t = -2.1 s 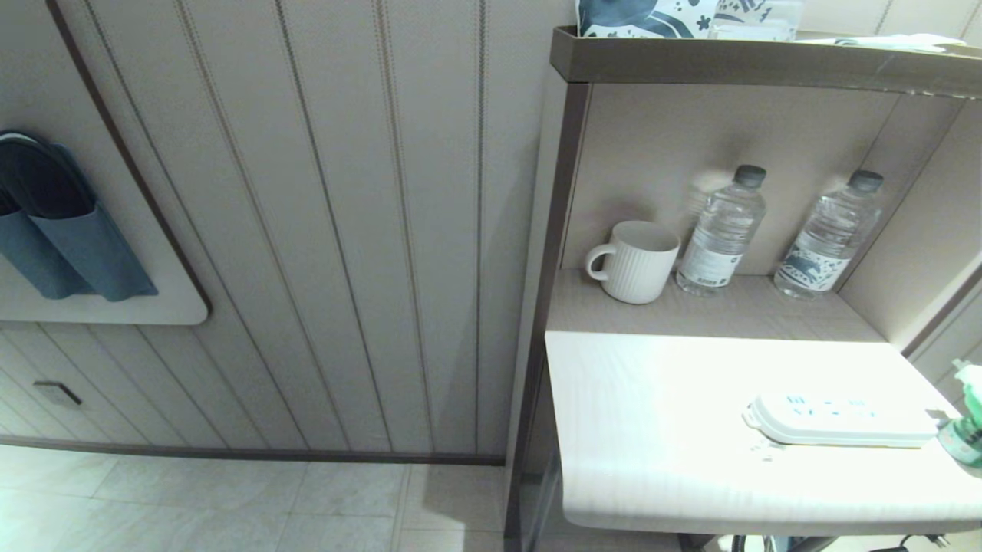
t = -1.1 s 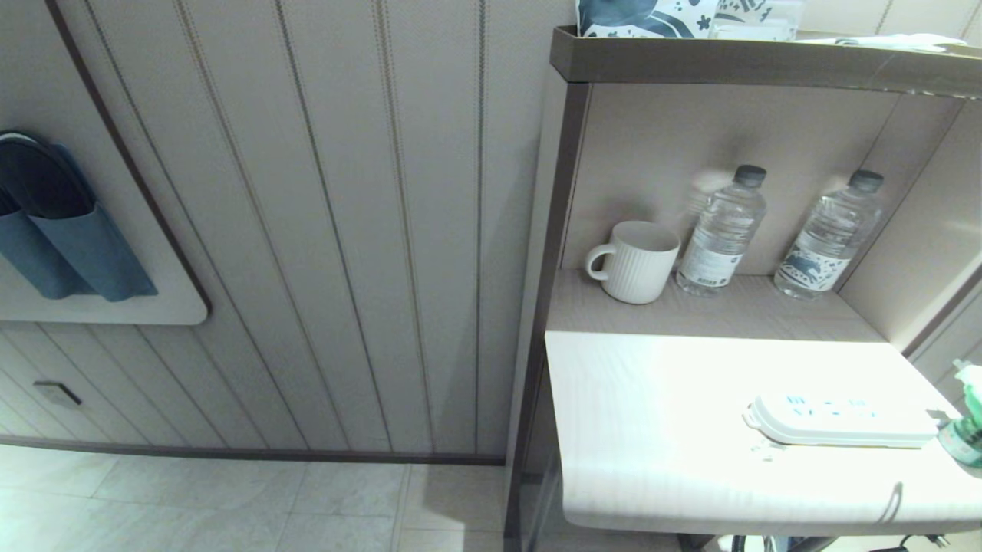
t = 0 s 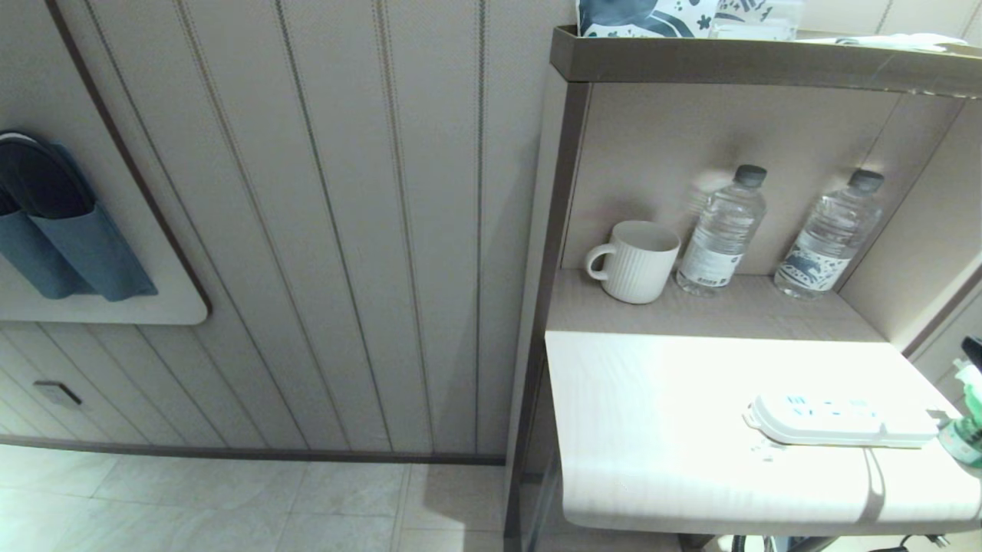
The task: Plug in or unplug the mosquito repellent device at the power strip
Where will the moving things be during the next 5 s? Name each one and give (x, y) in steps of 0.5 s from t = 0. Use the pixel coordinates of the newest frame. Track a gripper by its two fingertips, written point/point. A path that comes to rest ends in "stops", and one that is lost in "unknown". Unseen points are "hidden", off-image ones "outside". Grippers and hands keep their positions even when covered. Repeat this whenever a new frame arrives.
black robot gripper: (962, 340)/(980, 345) (958, 356)/(980, 362) (953, 371)/(980, 378) (957, 376)/(980, 383) (965, 374)/(980, 380) (951, 372)/(980, 378) (938, 371)/(980, 377) (931, 378)/(980, 382) stops

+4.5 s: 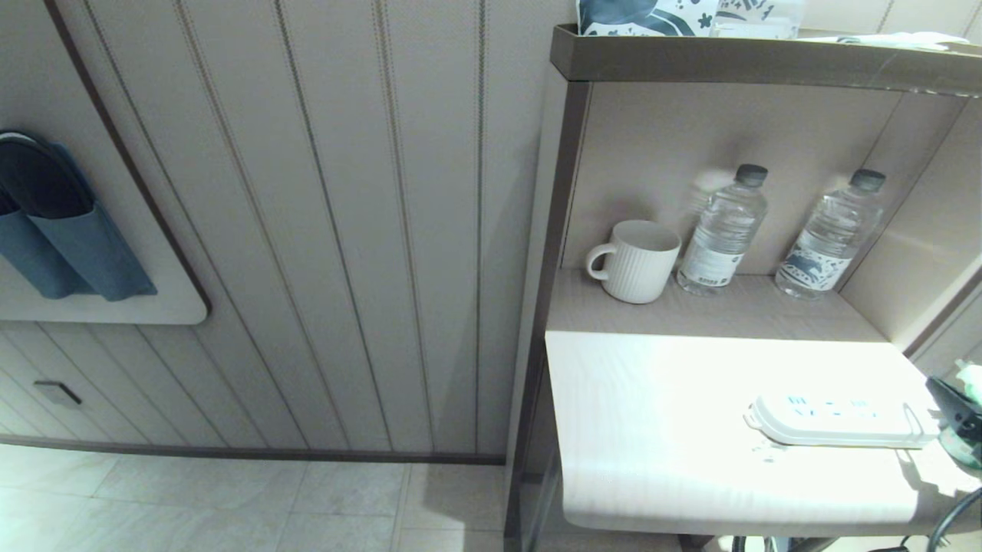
green mosquito repellent device: (968, 422) (970, 423) (970, 423) (970, 423) (970, 423) (970, 423) (969, 423) (968, 421) (966, 418) (969, 408) (966, 388)
black robot gripper: (927, 380)/(980, 385) (931, 385)/(980, 390) (930, 386)/(980, 391) (930, 383)/(980, 388) (931, 380)/(980, 386) (931, 377)/(980, 383) (926, 373)/(980, 379) (927, 372)/(980, 377) (936, 375)/(980, 378) (950, 364)/(980, 368) (941, 342)/(980, 345)

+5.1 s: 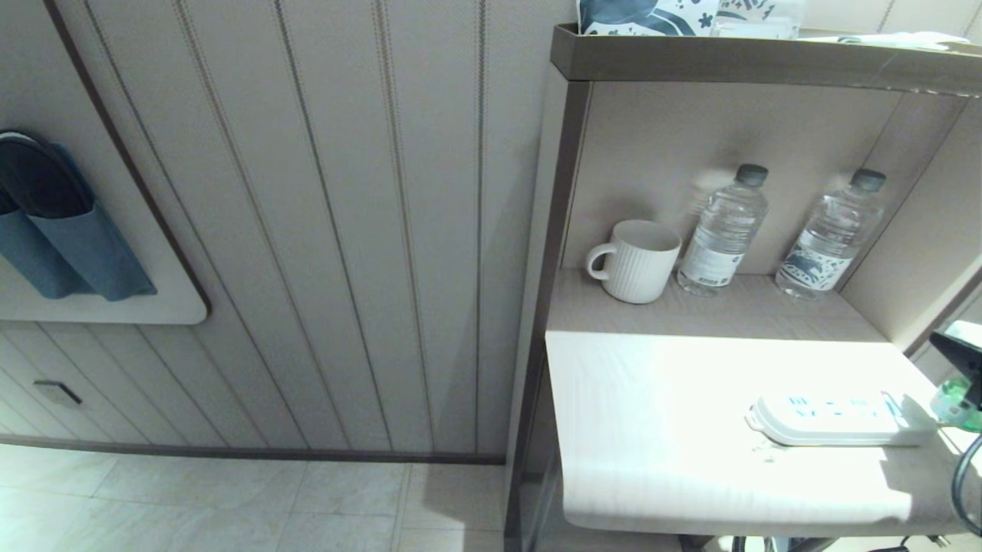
green mosquito repellent device: (962, 382) (968, 358) (964, 438) (954, 395) (933, 391) (942, 391) (939, 385) (896, 382) (912, 390) (914, 385) (903, 387)
black robot gripper: (931, 336)/(980, 337) (922, 316)/(979, 317) (885, 410)/(953, 407) (874, 384)/(940, 381) (844, 379)/(914, 376) (855, 380)/(923, 377) (855, 374)/(925, 371) (815, 375)/(887, 374) (825, 384)/(899, 381) (823, 379)/(896, 379) (817, 383)/(889, 381)

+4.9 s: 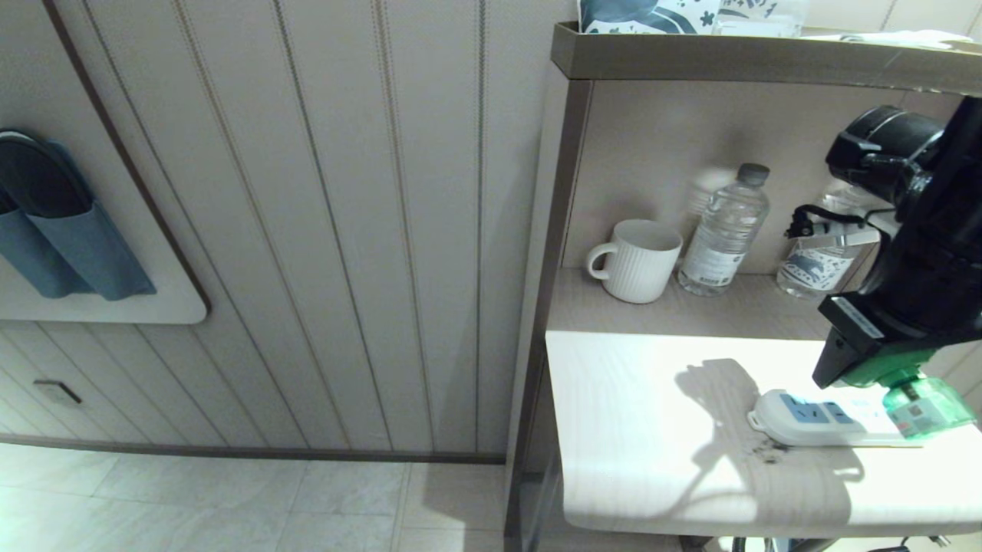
green mosquito repellent device: (904, 386) (898, 394) (903, 430) (884, 452) (871, 451) (848, 449) (824, 446) (813, 438) (811, 437) (816, 436) (824, 425)
black robot gripper: (818, 382)/(890, 380) (812, 390)/(883, 387) (818, 430)/(892, 424) (807, 450)/(878, 443) (797, 449)/(866, 443) (778, 446)/(847, 442) (757, 442)/(827, 440) (747, 434)/(816, 432) (745, 433)/(814, 431) (749, 431)/(818, 430) (758, 419)/(827, 419)

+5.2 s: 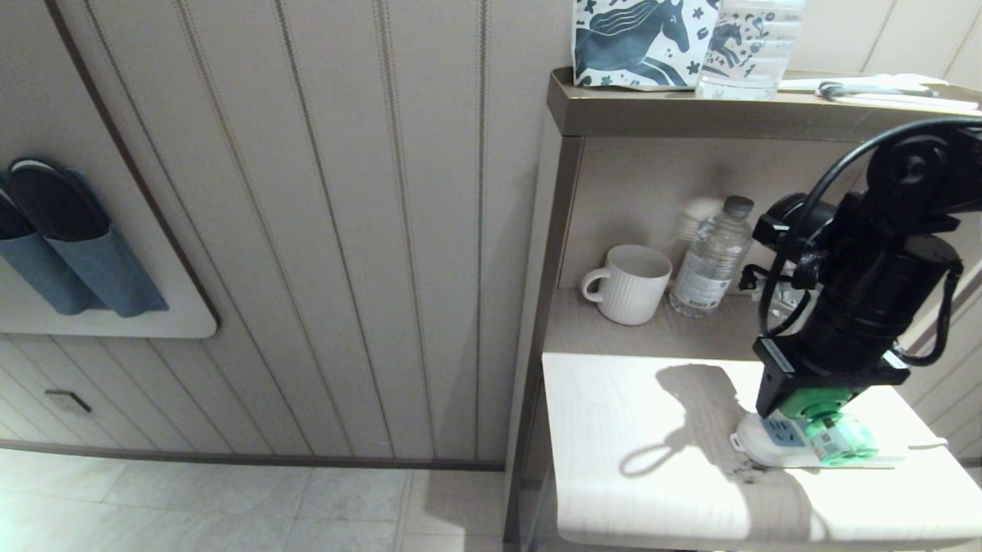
green mosquito repellent device: (827, 420) (839, 414) (849, 400) (855, 410) (846, 413) (833, 414) (833, 416) (828, 417) (822, 418) stops
black robot gripper: (761, 414)/(830, 414) (772, 409)/(841, 409) (776, 399)/(847, 396) (783, 412)/(852, 408) (777, 416)/(845, 412) (769, 417)/(836, 414) (767, 419)/(835, 416) (763, 421)/(831, 417) (759, 423)/(827, 419) stops

